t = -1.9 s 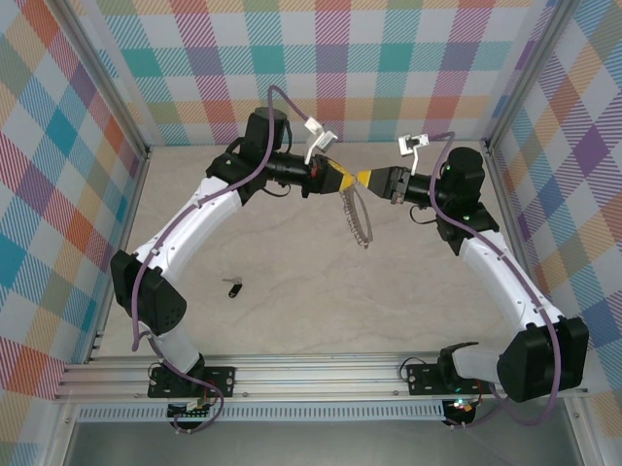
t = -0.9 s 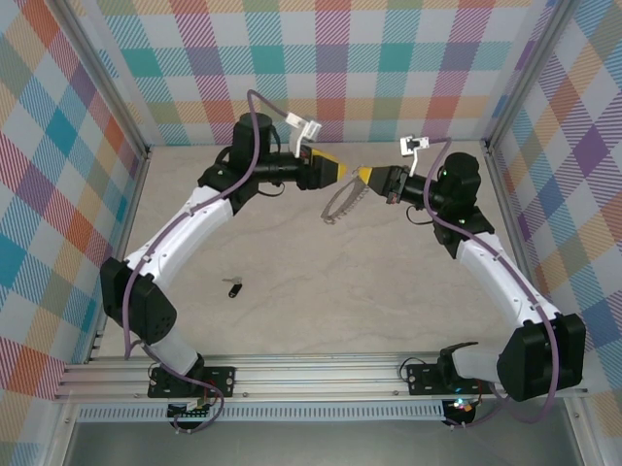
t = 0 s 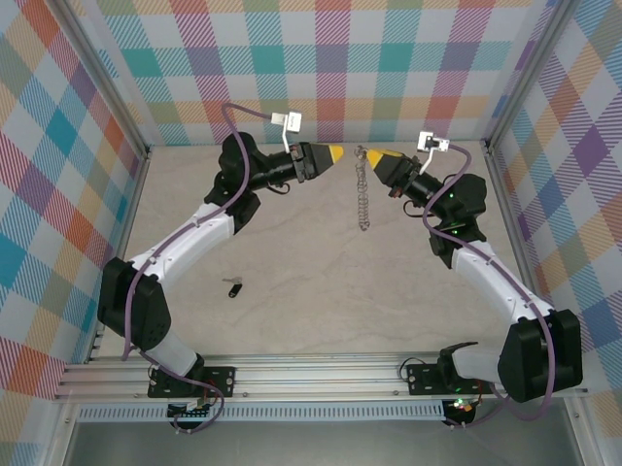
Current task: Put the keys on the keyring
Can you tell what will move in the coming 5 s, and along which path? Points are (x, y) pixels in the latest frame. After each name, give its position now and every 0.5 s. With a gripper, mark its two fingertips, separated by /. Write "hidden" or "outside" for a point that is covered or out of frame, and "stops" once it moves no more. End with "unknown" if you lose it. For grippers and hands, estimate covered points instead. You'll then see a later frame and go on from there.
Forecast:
large metal keyring: (363, 188) (355, 184) (352, 188) (352, 187) (352, 187) (355, 191) (360, 197) (354, 199) (347, 201) (348, 201) (353, 198)
robot's left gripper: (341, 150)/(343, 151) (353, 157)/(354, 159) (355, 159)/(357, 160) (355, 157)/(356, 158) (355, 154)/(355, 154) (356, 154)/(356, 155) (354, 164)/(354, 164) (345, 170)/(345, 170) (349, 165)/(349, 166) (354, 167)/(354, 167) (357, 163)/(357, 164)
robot's right gripper: (370, 152)/(370, 152) (366, 151)/(366, 151) (364, 150)/(364, 150) (362, 150)/(362, 150) (362, 150)/(362, 150) (361, 151)/(361, 150) (373, 153)/(379, 152) (383, 182)/(393, 184) (380, 202)/(390, 206) (381, 206)/(392, 210) (382, 199)/(390, 200)

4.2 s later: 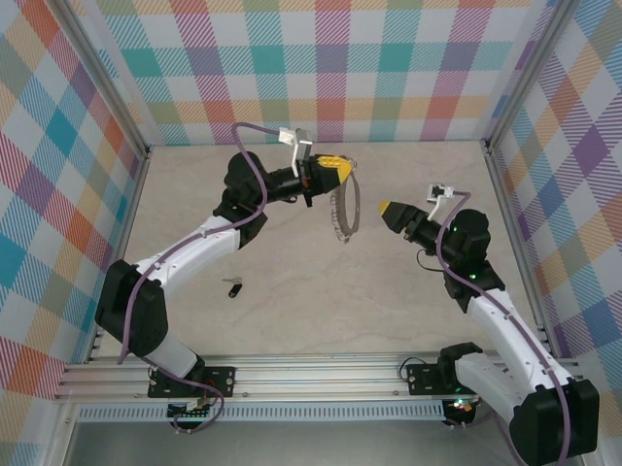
large metal keyring: (345, 202) (350, 200) (355, 198) (360, 212) (355, 219) (352, 218) (352, 217) (354, 217) (354, 216) (356, 214) (353, 206)
robot's left gripper: (350, 166)/(351, 167) (355, 163)/(355, 163) (357, 166)/(357, 166) (356, 176)/(356, 176) (356, 189)/(356, 189) (357, 186)/(357, 186) (357, 185)/(357, 185) (357, 185)/(357, 185) (358, 184)/(358, 184) (359, 184)/(359, 184) (338, 152)/(343, 156)
robot's right gripper: (381, 203)/(392, 207) (381, 207)/(392, 210) (383, 190)/(390, 189) (374, 182)/(378, 178) (369, 179)/(371, 176) (366, 180)/(368, 176) (370, 182)/(372, 178) (367, 182)/(369, 179) (364, 184)/(365, 182) (363, 183)/(363, 183) (367, 178)/(367, 178)

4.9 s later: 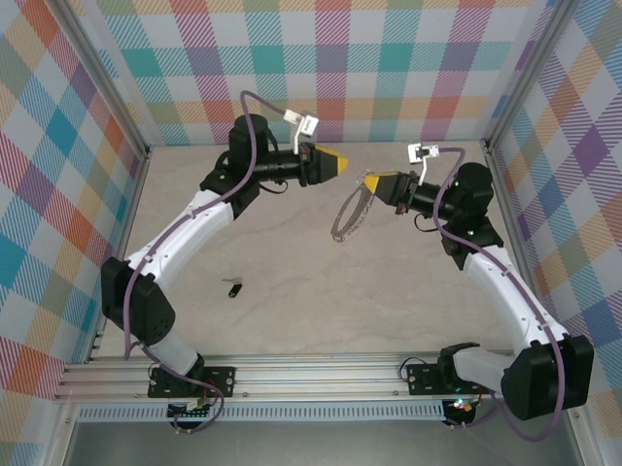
large metal keyring: (353, 208) (355, 201) (358, 194) (360, 190) (362, 189) (364, 188) (357, 184) (361, 174) (369, 194) (360, 199) (363, 216)
robot's left gripper: (342, 158)/(347, 162) (339, 154)/(342, 156) (352, 152)/(353, 154) (356, 152)/(357, 153) (358, 154)/(359, 155) (362, 158)/(364, 159) (363, 156)/(364, 157) (363, 154)/(363, 154) (364, 169)/(364, 169) (360, 179)/(360, 179) (360, 181)/(360, 181)
robot's right gripper: (366, 179)/(366, 179) (373, 167)/(373, 166) (372, 153)/(372, 153) (370, 151)/(370, 151) (370, 151)/(370, 151) (369, 151)/(369, 151) (369, 151)/(369, 151) (369, 151)/(369, 151) (391, 154)/(394, 152) (378, 175)/(381, 173) (373, 184)/(374, 182)

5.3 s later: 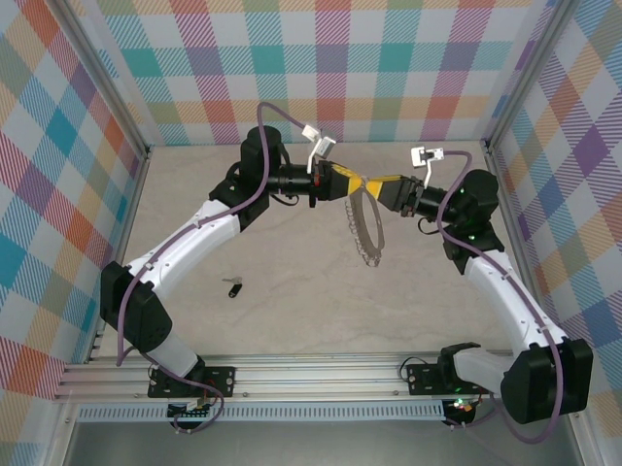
large metal keyring: (365, 222) (364, 222) (362, 212) (361, 197) (364, 199) (360, 191) (357, 202) (359, 202) (356, 200) (328, 189) (298, 170)
robot's left gripper: (360, 181)/(360, 181) (360, 182)/(360, 182) (357, 169)/(360, 177) (351, 160)/(354, 163) (359, 163)/(361, 166) (363, 166)/(364, 168) (364, 166)/(365, 167) (365, 168)/(365, 168) (360, 176)/(360, 176) (324, 156)/(324, 156) (275, 136)/(275, 136)
robot's right gripper: (368, 185)/(369, 183) (366, 182)/(367, 181) (367, 178)/(368, 178) (369, 170)/(369, 170) (369, 168)/(369, 168) (369, 168)/(369, 168) (368, 170)/(368, 169) (368, 170)/(368, 170) (373, 179)/(378, 176) (350, 242)/(360, 244) (288, 273)/(303, 271)

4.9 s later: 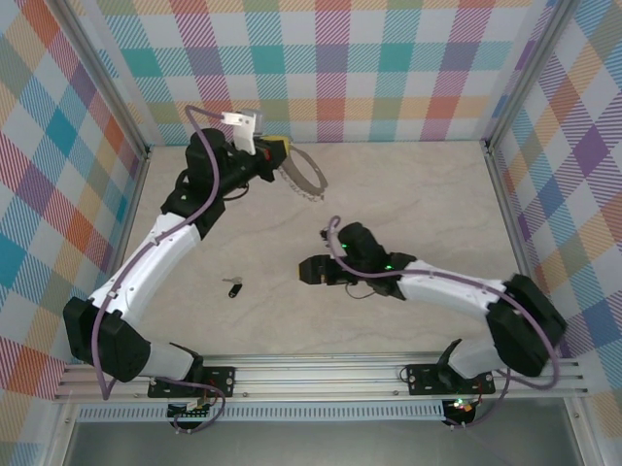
large metal keyring: (302, 172) (283, 163) (263, 154) (248, 147) (244, 147) (249, 151) (251, 150) (254, 152) (261, 157) stops
key with black tag: (234, 286) (234, 286) (234, 286) (234, 286) (233, 286) (239, 284) (280, 285) (324, 290) stops
robot's left gripper: (285, 140)/(285, 140) (246, 121)/(246, 121) (231, 115)/(232, 115) (231, 111)/(231, 111) (228, 113)/(228, 113) (230, 115)/(230, 115) (234, 116)/(234, 116) (242, 118)/(242, 118) (247, 120)/(248, 120) stops
robot's right gripper: (299, 272)/(314, 271) (252, 277)/(265, 272) (241, 286)/(251, 280) (237, 285)/(244, 280) (239, 285)/(243, 282) (242, 283)/(243, 282) (290, 274)/(291, 273) (337, 296)/(338, 295) (339, 287)/(350, 285) (335, 289)/(344, 288) (333, 289)/(340, 288)

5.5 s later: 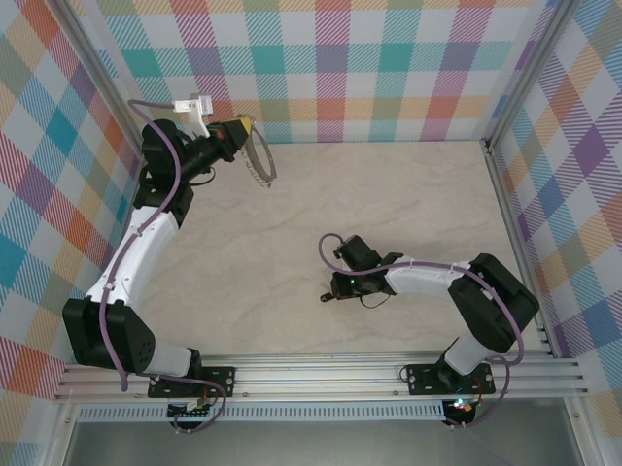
large metal keyring: (259, 153) (263, 157) (279, 172) (298, 189) (320, 203) (334, 209) (329, 213) (328, 214) (333, 214) (337, 214) (340, 214)
key with black tag: (328, 293) (343, 273) (348, 243) (351, 211) (356, 183) (361, 172) (358, 180) (357, 185) stops
robot's left gripper: (249, 121)/(249, 121) (253, 123)/(253, 123) (269, 135)/(269, 135) (294, 156)/(294, 156) (323, 177)/(323, 177) (328, 182)/(328, 182) (329, 176)/(329, 177) (335, 180)/(335, 180) stops
robot's right gripper: (335, 290)/(338, 289) (338, 274)/(339, 273) (352, 219)/(352, 219) (355, 192)/(356, 192) (368, 161)/(369, 161) (363, 160)/(363, 160) (363, 170)/(363, 170) (357, 169)/(357, 169) (350, 171)/(350, 171) (354, 170)/(354, 169) (357, 171)/(358, 171)

